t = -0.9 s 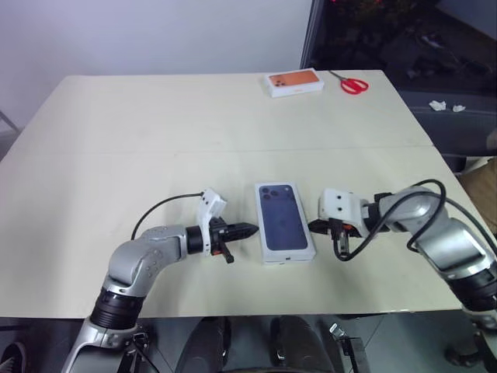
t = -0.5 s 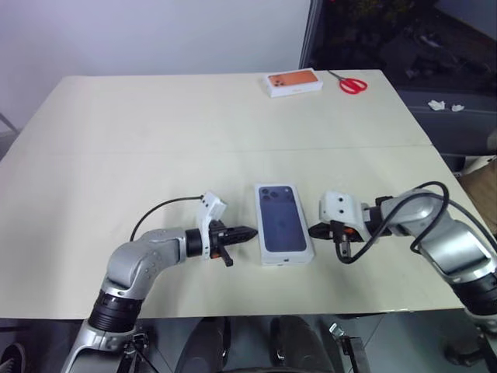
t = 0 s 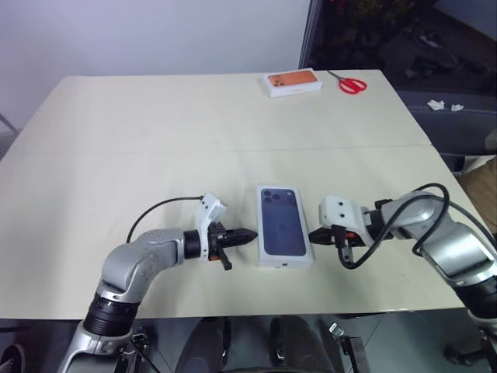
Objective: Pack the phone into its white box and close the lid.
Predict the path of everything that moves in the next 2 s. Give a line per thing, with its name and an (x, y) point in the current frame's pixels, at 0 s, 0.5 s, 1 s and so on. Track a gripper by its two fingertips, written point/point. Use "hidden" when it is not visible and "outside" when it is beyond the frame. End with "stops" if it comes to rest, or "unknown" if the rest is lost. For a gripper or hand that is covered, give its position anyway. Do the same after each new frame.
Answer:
left gripper: (258, 233)/(257, 235) (248, 229)/(247, 231) (246, 213)/(245, 214) (265, 210)/(264, 212) (246, 239)/(245, 241)
right gripper: (308, 236)/(309, 239) (307, 230)/(308, 233) (305, 212)/(306, 214) (291, 220)/(292, 223) (290, 228)/(291, 230)

